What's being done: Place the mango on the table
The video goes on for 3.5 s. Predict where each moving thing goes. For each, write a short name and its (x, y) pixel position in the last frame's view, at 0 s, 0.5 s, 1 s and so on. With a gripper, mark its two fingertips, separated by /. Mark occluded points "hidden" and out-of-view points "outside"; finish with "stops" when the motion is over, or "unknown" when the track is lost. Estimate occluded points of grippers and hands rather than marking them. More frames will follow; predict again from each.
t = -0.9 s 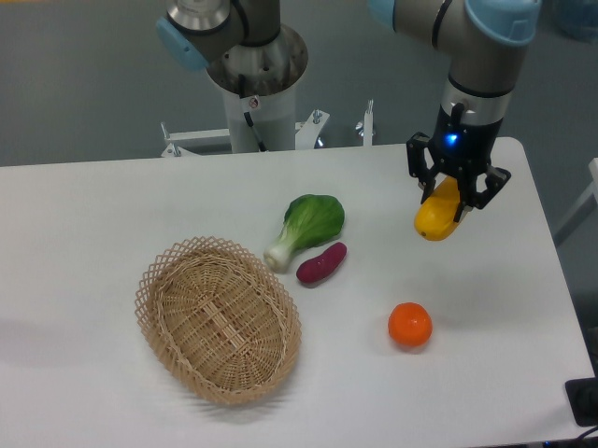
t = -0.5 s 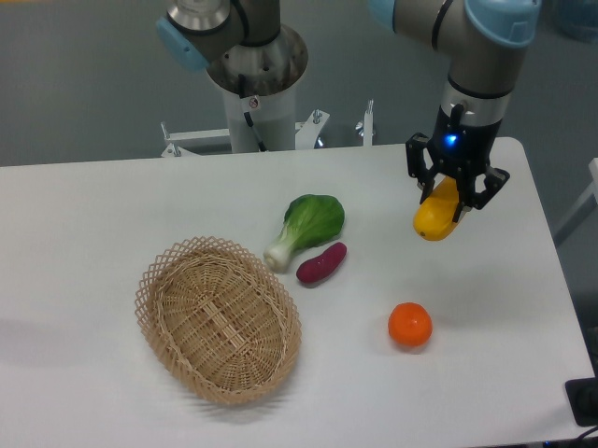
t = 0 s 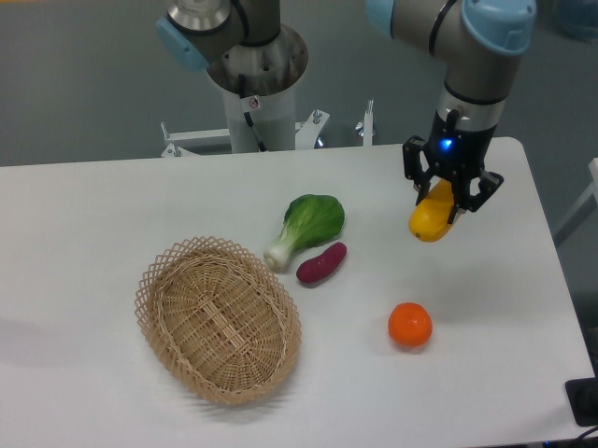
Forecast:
yellow mango: (434, 210) (437, 233) (446, 268) (435, 276) stops
gripper: (452, 220)/(422, 204) (455, 241)/(427, 225) (462, 273)/(440, 255) (450, 283)/(429, 265) (458, 287)/(424, 257) (480, 285)/(437, 257) (494, 275)/(445, 247) (526, 235)/(472, 206)

